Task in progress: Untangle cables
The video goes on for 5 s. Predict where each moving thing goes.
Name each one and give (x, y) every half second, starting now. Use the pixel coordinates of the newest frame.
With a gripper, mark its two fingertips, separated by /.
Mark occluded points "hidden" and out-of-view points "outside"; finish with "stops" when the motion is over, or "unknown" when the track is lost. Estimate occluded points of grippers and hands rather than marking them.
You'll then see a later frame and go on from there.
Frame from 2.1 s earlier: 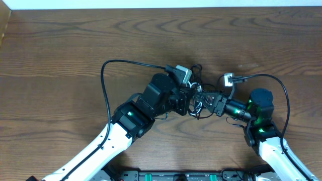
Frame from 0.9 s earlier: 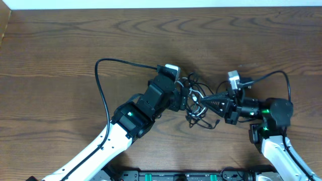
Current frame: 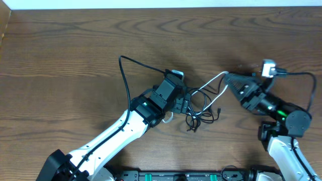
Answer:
white cable: (199, 99) (201, 99) (190, 108) (190, 108) (191, 109) (192, 108) (195, 105) (195, 105) (206, 101) (219, 90) (236, 86)
black cable: (201, 107) (202, 103) (200, 103) (201, 103) (201, 103) (201, 103) (201, 104) (200, 104) (195, 105) (198, 100) (197, 101)
robot's left gripper: (167, 91)/(187, 98) (160, 91)/(180, 97) (152, 85)/(176, 90) (161, 93)/(184, 100) (161, 94)/(184, 100) (162, 93)/(184, 100) (162, 94)/(185, 101) (168, 95)/(185, 99) (166, 101)/(179, 104) (164, 100)/(177, 103) (148, 100)/(164, 101)
robot's right gripper: (226, 76)/(226, 76) (280, 61)/(280, 61) (271, 71)/(271, 73) (229, 87)/(228, 95) (211, 97)/(215, 105) (205, 99)/(212, 100) (211, 89)/(211, 89) (213, 84)/(213, 84) (235, 64)/(235, 64) (276, 50)/(276, 50) (309, 54)/(309, 54)

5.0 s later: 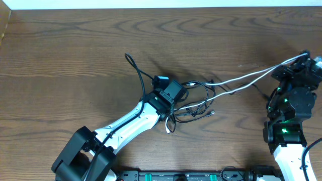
white cable: (236, 86) (228, 90) (206, 98) (196, 92) (195, 93) (195, 93) (195, 93) (195, 93) (196, 93) (201, 93) (196, 93)
black cable: (197, 101) (193, 98) (187, 94) stops
robot's left gripper: (149, 100)/(165, 101) (147, 97)/(164, 93) (138, 92)/(153, 84) (141, 94)/(157, 85) (148, 90)/(163, 85) (151, 91)/(160, 88) (152, 90)/(161, 87) (152, 90)/(161, 87) (154, 88)/(159, 87) stops
robot's right gripper: (308, 53)/(308, 53) (279, 69)/(279, 69) (268, 99)/(273, 101) (238, 80)/(253, 87) (207, 80)/(216, 84) (202, 82)/(207, 85) (200, 87)/(203, 88) (200, 87)/(204, 88) (200, 85)/(203, 86) (204, 87)/(204, 87) (244, 92)/(244, 92)

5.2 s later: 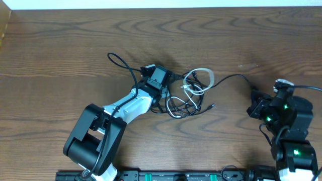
white cable: (191, 92) (188, 93) (188, 93) (189, 95) (189, 96) (189, 96) (190, 96) (190, 98) (191, 95) (202, 92) (211, 98)
robot's right gripper: (253, 92)/(253, 92) (217, 93)/(223, 96) (195, 93)/(199, 99) (195, 96)/(195, 97) (203, 84)/(203, 84) (210, 85)/(214, 88) (194, 95)/(197, 99) (198, 97)/(200, 100) (199, 89)/(199, 89) (212, 78)/(212, 78) (252, 91)/(261, 97)

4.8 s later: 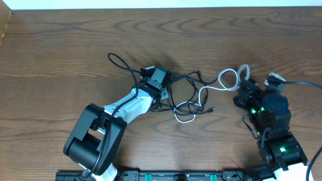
white cable: (215, 91) (208, 100) (208, 97) (208, 97) (207, 97) (207, 97) (220, 90) (243, 78) (261, 83) (306, 63) (302, 69)
robot's left gripper: (151, 91)/(160, 89) (150, 92)/(161, 89) (150, 92)/(161, 89) (150, 92)/(161, 88) (150, 92)/(161, 88) (150, 92)/(161, 88) (150, 91)/(162, 88) (150, 91)/(162, 88) (150, 91)/(162, 88) (148, 92)/(163, 88) (145, 92)/(166, 87)
robot's right gripper: (242, 80)/(242, 80) (235, 93)/(252, 101) (206, 98)/(221, 96) (193, 103)/(202, 100) (197, 101)/(203, 99) (200, 100)/(201, 100) (212, 81)/(212, 81) (264, 72)/(264, 72) (290, 78)/(290, 78) outside outside

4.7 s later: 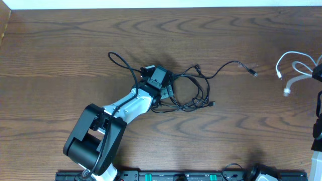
robot's left gripper: (145, 92)/(166, 87) (148, 92)/(169, 88) (141, 87)/(166, 86) (119, 98)/(146, 99) (120, 101)/(146, 101) (123, 101)/(149, 101) (124, 101)/(150, 101) (124, 101)/(150, 101) (124, 101)/(150, 101) (126, 102)/(152, 102) (127, 103)/(153, 102)
robot's right gripper: outside outside outside outside outside outside outside outside outside outside (292, 10)/(316, 9)

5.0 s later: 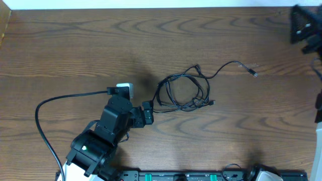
black cable: (189, 90) (189, 90) (189, 90) (181, 94) (183, 96) (184, 104) (184, 108) (184, 109) (177, 103) (170, 97) (143, 100)
robot's left gripper: (127, 103)/(153, 102) (129, 103)/(154, 102) (129, 103)/(154, 103) (129, 103)/(154, 103) (129, 103)/(154, 103) (138, 96)/(162, 96) (153, 97)/(175, 103) (162, 90)/(183, 95) (173, 89)/(180, 89) (146, 65)/(147, 65) (142, 67)/(143, 67)
robot's right gripper: (292, 10)/(316, 9) (220, 67)/(237, 71) (192, 85)/(211, 87) (193, 93)/(193, 93) (189, 83)/(189, 83) (196, 89)/(196, 89) (197, 90)/(197, 90) (196, 91)/(196, 91) (194, 94)/(194, 94) (216, 89)/(216, 89) (210, 87)/(232, 86)

